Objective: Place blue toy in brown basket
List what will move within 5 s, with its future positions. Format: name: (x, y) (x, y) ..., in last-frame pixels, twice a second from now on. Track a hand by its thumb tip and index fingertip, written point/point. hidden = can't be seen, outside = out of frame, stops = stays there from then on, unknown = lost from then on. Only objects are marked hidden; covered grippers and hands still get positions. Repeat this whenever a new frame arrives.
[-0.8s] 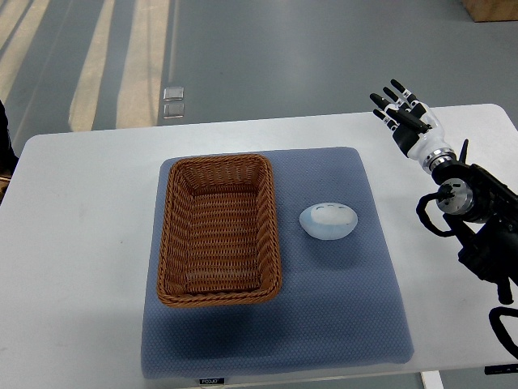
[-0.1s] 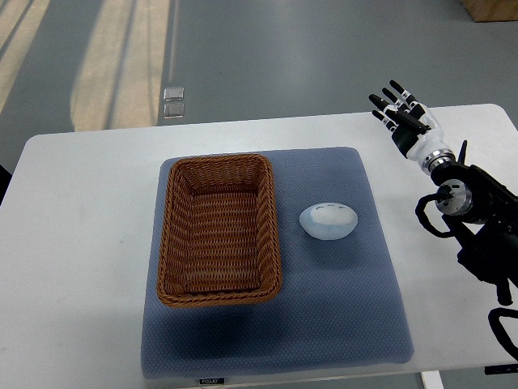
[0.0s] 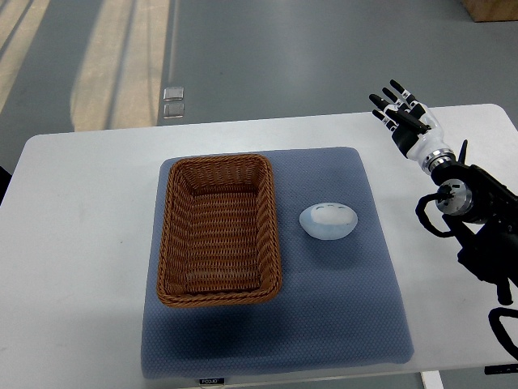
light blue plush toy: (329, 221) (329, 221) (329, 221) (329, 221) (329, 221) (329, 221) (329, 221) (327, 223) (328, 223) (316, 198) (259, 181)
black and white robot hand: (388, 113)/(392, 82) (391, 108)/(395, 77) (403, 97)/(408, 64) (389, 136)/(375, 101) (374, 175)/(342, 139) (363, 206)/(319, 168) (343, 233)/(301, 194) (336, 238)/(301, 207) (329, 234)/(304, 212) (308, 200)/(293, 183) (252, 182)/(237, 163)

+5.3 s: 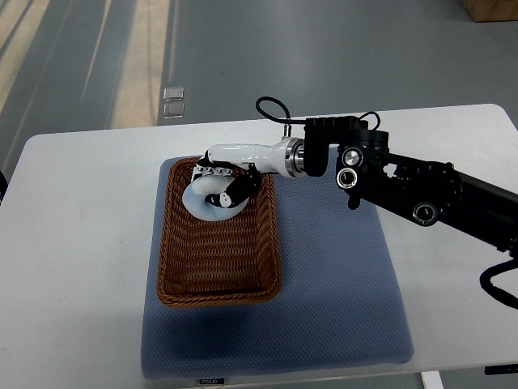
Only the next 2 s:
light blue plush toy: (215, 199) (210, 221) (204, 221) stops
black and white robot hand: (207, 199)/(193, 180) (205, 224)/(190, 203) (214, 236)/(185, 180) (253, 134)/(249, 82) (328, 93)/(334, 53)

